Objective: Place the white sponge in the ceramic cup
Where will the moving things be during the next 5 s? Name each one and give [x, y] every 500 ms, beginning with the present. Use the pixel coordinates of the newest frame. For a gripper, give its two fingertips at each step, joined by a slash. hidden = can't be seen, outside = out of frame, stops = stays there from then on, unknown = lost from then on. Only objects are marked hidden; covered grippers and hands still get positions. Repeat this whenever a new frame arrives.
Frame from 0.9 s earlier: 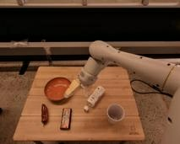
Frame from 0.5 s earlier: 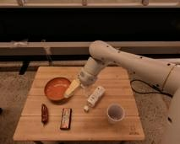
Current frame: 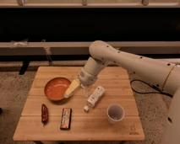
robot's right gripper: [67, 97]/[84, 95] [67, 97]/[84, 95] [67, 97]/[84, 95] [67, 93]/[85, 89] [73, 87]/[89, 80] [75, 87]/[89, 77] [77, 89]/[90, 79] [77, 88]/[89, 78] [76, 87]/[88, 78] [80, 86]/[85, 82] [82, 84]/[83, 84]

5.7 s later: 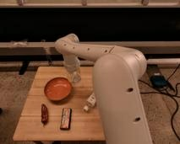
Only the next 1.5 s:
white sponge: [76, 77] [65, 80] [59, 86] [57, 89]
robot's right gripper: [75, 80]/[76, 79] [62, 82]/[66, 79] [52, 93]/[62, 82] [48, 95]/[60, 83]

